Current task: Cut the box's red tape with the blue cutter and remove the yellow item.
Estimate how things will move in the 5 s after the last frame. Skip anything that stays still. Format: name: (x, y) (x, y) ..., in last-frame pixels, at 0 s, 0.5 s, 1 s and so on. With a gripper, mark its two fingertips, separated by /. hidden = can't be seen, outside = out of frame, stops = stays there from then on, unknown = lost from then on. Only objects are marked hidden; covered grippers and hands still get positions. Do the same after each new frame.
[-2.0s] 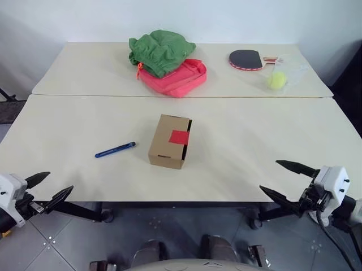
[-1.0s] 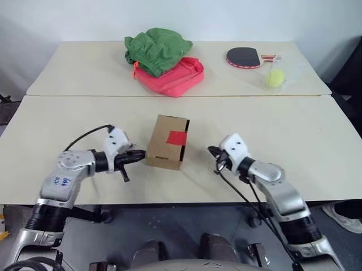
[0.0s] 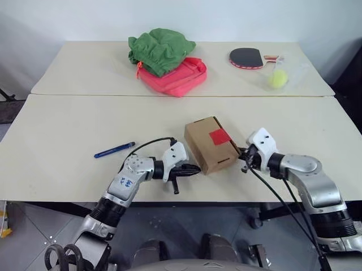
cardboard box with red tape: (212, 145) (210, 145) (213, 146) (210, 146) (213, 146) (218, 146) stops
blue cutter: (115, 150) (113, 150) (117, 149) (113, 151) (117, 150) (128, 150) (178, 174) (209, 188) (210, 185) (211, 181) (211, 181)
left gripper: (201, 169)/(200, 171) (113, 154)/(121, 174) (20, 165)/(39, 181) (99, 139)/(109, 158) (107, 146)/(111, 157) (123, 151)/(123, 155) (170, 173)/(169, 177) (200, 185)/(199, 189) (201, 182)/(200, 186) (202, 179)/(201, 183) (202, 178)/(201, 182)
right gripper: (236, 148)/(236, 151) (252, 138)/(243, 159) (219, 146)/(210, 182) (238, 160)/(232, 197) (242, 158)/(233, 194) (245, 152)/(234, 189) (234, 177)/(229, 193) (228, 186)/(227, 188) (227, 182)/(227, 185) (226, 178)/(226, 181) (222, 177)/(222, 179)

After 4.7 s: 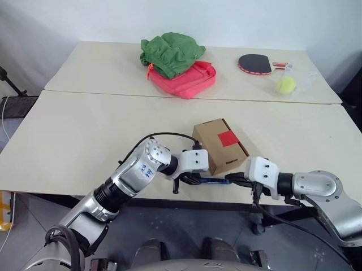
blue cutter: (211, 181) (211, 181) (210, 180) (209, 181) (210, 181) (219, 177) (225, 177) (226, 177) (226, 177) (226, 177) (262, 172)
left gripper: (202, 178)/(201, 182) (202, 178)/(201, 182) (201, 178)/(200, 182) (200, 179)/(199, 183) (202, 177)/(200, 182) (211, 173)/(209, 178) (218, 173)/(215, 178) (219, 173)/(217, 178) (219, 173)/(217, 178) (219, 172)/(217, 177) (198, 163)/(196, 172)
right gripper: (225, 176)/(225, 179) (220, 177)/(220, 180) (215, 177)/(215, 180) (216, 178)/(215, 183) (229, 181)/(226, 191) (238, 178)/(233, 187) (232, 174)/(230, 178) (228, 177)/(228, 180) (229, 178)/(228, 181) (232, 176)/(231, 180) (273, 173)/(271, 177)

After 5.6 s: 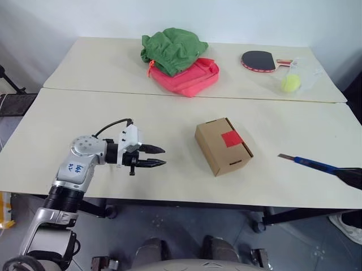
blue cutter: (316, 165) (298, 145) (264, 122) (256, 122) (258, 122) (259, 121) (257, 122) (254, 127) (253, 133) (252, 132) (254, 135)
left gripper: (166, 151)/(166, 162) (190, 141)/(190, 146) (215, 130)/(215, 133) (221, 130)/(220, 132) (221, 132)/(221, 134) (221, 133)/(221, 135) (221, 133)/(220, 136) (220, 134)/(220, 136) (220, 135)/(220, 137) (223, 138)/(222, 140) (224, 140)/(223, 142)
right gripper: (334, 169)/(333, 173) (311, 147)/(310, 151) (270, 121)/(269, 125) (259, 122)/(258, 125) (262, 122)/(261, 125) (263, 121)/(261, 125) (260, 122)/(259, 125) (258, 126)/(257, 130) (256, 133)/(255, 136) (256, 132)/(255, 135) (258, 135)/(256, 139)

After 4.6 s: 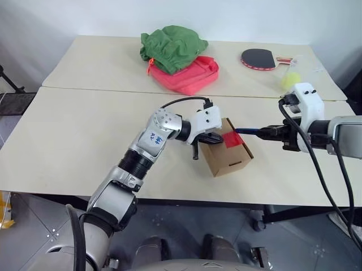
cardboard box with red tape: (224, 147) (224, 148) (224, 149) (224, 149) (223, 149) (222, 149) (220, 149) (215, 151) (210, 153) stops
blue cutter: (252, 132) (254, 136) (263, 151) (285, 143) (313, 135) (307, 152) (305, 160) (304, 159) stops
left gripper: (223, 139)/(223, 141) (224, 140)/(223, 143) (224, 142)/(224, 144) (222, 146)/(221, 148) (202, 151)/(201, 153) (181, 155)/(180, 157) (183, 157)/(183, 159) (187, 148)/(187, 150) (191, 140)/(191, 142) (198, 139)/(197, 141) (199, 140)/(199, 142)
right gripper: (256, 131)/(255, 134) (258, 137)/(257, 140) (266, 152)/(264, 155) (293, 144)/(291, 148) (322, 133)/(319, 137) (316, 138)/(308, 143) (264, 141)/(263, 144) (249, 142)/(249, 144) (234, 143)/(234, 145) (225, 144)/(225, 146) (227, 150)/(227, 153)

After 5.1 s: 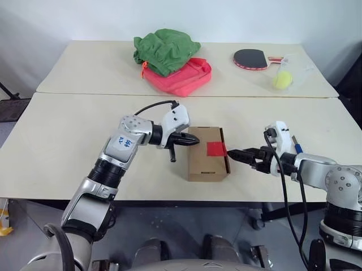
cardboard box with red tape: (209, 154) (209, 154) (210, 154) (212, 155) (216, 156) (217, 156) (216, 156) (215, 156) (214, 157) (211, 157) (210, 157)
blue cutter: (303, 158) (303, 158) (304, 159) (303, 160) (306, 162) (305, 163) (304, 161) (302, 161) (301, 160) (296, 159) (294, 158)
left gripper: (200, 140)/(199, 142) (201, 141)/(200, 143) (201, 142)/(201, 144) (201, 143)/(201, 145) (204, 144)/(203, 146) (203, 145)/(202, 147) (201, 145)/(201, 147) (201, 145)/(200, 147) (200, 145)/(199, 148) (196, 146)/(196, 148) (194, 146)/(193, 148)
right gripper: (227, 151)/(227, 154) (232, 143)/(227, 146) (244, 146)/(227, 152) (244, 143)/(227, 151) (248, 151)/(232, 155) (264, 155)/(245, 160) (259, 139)/(240, 146) (249, 147)/(231, 159) (234, 151)/(235, 154) (226, 159)/(228, 161) (221, 161)/(222, 163)

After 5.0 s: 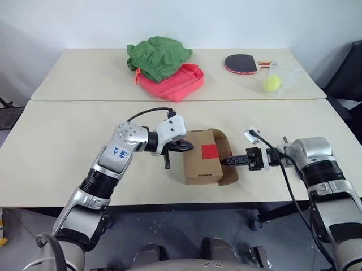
cardboard box with red tape: (210, 157) (208, 160) (234, 166) (278, 168) (288, 160) (286, 150) (286, 148) (287, 154) (295, 155) (286, 157) (271, 156)
blue cutter: (294, 158) hidden (311, 168) hidden hidden (313, 166) (313, 166) (314, 166) (313, 167) (309, 165) (314, 165)
yellow and white plush toy: hidden hidden hidden hidden hidden hidden hidden hidden hidden (256, 161) (244, 159)
left gripper: (194, 146)/(193, 148) (192, 150)/(191, 152) (221, 158)/(221, 160) (254, 168)/(254, 170) (253, 168)/(252, 170) (237, 165)/(237, 168) (284, 141)/(283, 143) (281, 153)/(280, 156) (268, 159)/(267, 161) (248, 160)/(247, 162) (230, 163)/(230, 165)
right gripper: (221, 161)/(222, 163) (217, 167)/(218, 169) (246, 171)/(248, 173) (288, 173)/(289, 174) (299, 161)/(301, 163) (298, 150)/(299, 152) (297, 148)/(298, 150) (296, 154)/(297, 156) (313, 153)/(315, 156) (311, 157)/(312, 158) (292, 159)/(293, 160)

